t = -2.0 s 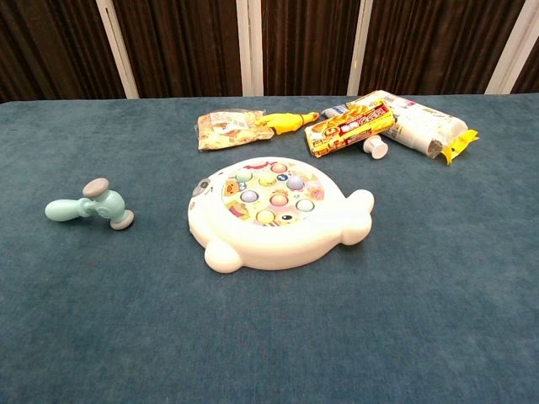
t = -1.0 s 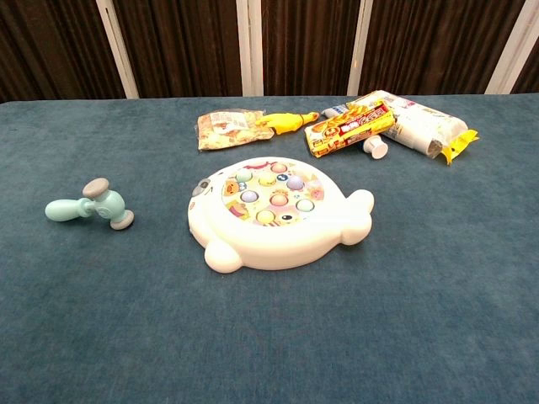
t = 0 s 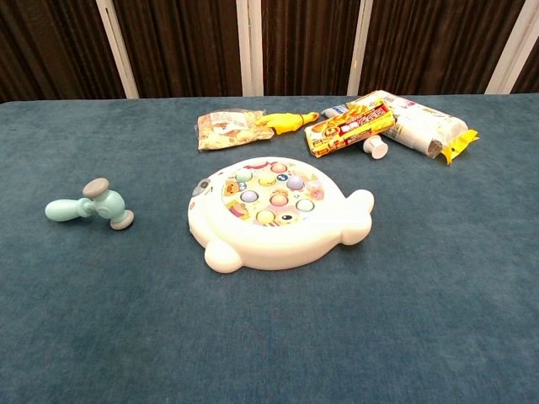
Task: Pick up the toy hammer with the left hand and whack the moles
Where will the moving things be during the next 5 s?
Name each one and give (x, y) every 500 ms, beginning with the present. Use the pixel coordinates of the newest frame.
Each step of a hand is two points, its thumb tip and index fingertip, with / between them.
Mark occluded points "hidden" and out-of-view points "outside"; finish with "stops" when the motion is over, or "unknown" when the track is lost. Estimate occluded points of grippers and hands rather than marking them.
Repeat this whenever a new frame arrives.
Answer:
light blue toy hammer: (93, 206) (93, 206) (93, 206) (93, 206) (93, 206) (93, 206) (96, 205) (103, 197) (128, 177) (174, 154) (206, 146)
left robot hand: outside (22, 189)/(29, 160) (63, 202)/(76, 179) (85, 206)/(94, 183) (93, 210)/(101, 188) (96, 211)/(103, 190) (99, 210)/(104, 189) (111, 202)/(115, 180) (136, 181)/(137, 159) (181, 158)/(180, 136) (217, 146)/(217, 127)

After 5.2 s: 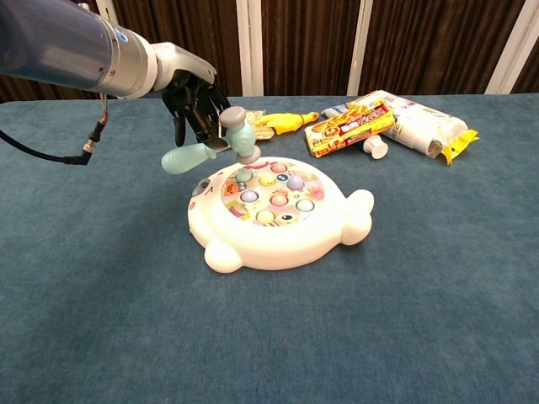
light blue toy hammer: (216, 144) (210, 150) (211, 159) (218, 156) (232, 147) (239, 155) (237, 161) (239, 167) (230, 150) (158, 145) (88, 199)
left robot hand: (227, 144)/(229, 125) (223, 151)/(225, 131) (223, 160)/(226, 140) (229, 157)/(232, 137) (244, 147)/(246, 126) (253, 155)/(255, 134) (251, 162)/(254, 140) (253, 169)/(255, 146) (243, 152)/(245, 128) (169, 149)/(173, 123) (97, 201)/(108, 178)

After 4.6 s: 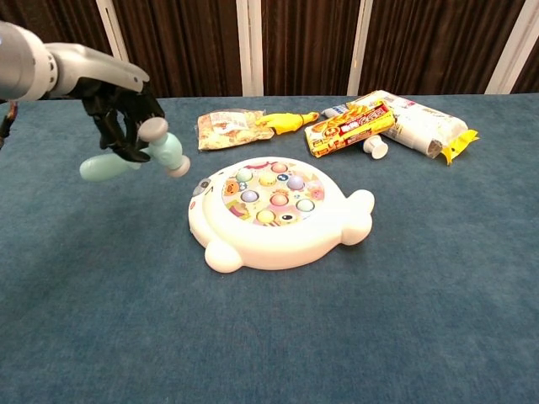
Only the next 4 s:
light blue toy hammer: (139, 156) (76, 210) (81, 225) (84, 225) stops
left robot hand: (150, 158)/(155, 133) (83, 212)/(96, 189) (88, 228)/(102, 207) (92, 229)/(106, 209) (92, 224)/(106, 203) (86, 228)/(107, 203) (77, 227)/(111, 186) (67, 214)/(116, 149) outside

